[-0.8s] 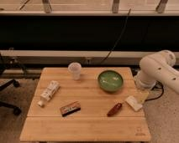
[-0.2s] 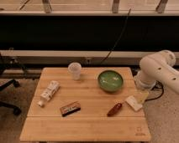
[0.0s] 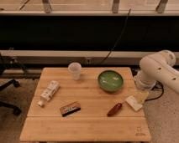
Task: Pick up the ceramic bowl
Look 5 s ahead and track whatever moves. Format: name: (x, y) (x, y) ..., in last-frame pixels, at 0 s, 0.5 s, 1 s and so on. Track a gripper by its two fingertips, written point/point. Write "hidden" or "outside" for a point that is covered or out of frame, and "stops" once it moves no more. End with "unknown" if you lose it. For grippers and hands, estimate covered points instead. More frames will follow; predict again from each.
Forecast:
robot's right gripper: (138, 103)/(133, 83) (137, 101)/(131, 81) (134, 98)/(127, 79) (131, 95)/(123, 78) (129, 94)/(121, 77) (128, 92)/(119, 77) (127, 91)/(117, 76) (126, 90)/(116, 76) (126, 90)/(115, 76) (124, 89)/(114, 75) (124, 90)/(114, 76)

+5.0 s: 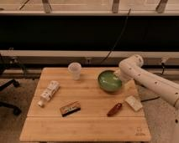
green ceramic bowl: (110, 81) (110, 81) (110, 81) (110, 81) (110, 81) (110, 81) (109, 78) (110, 75) (110, 74) (109, 73) (109, 72)
robot's right gripper: (124, 90)/(114, 76) (123, 90)/(113, 77) (123, 91)/(113, 77) (122, 91)/(112, 78) (122, 92)/(112, 78) (121, 91)/(112, 79) (118, 87)/(115, 83) (118, 84)/(115, 80) (117, 81)/(114, 78) (118, 80)/(114, 76) (118, 80)/(114, 76)

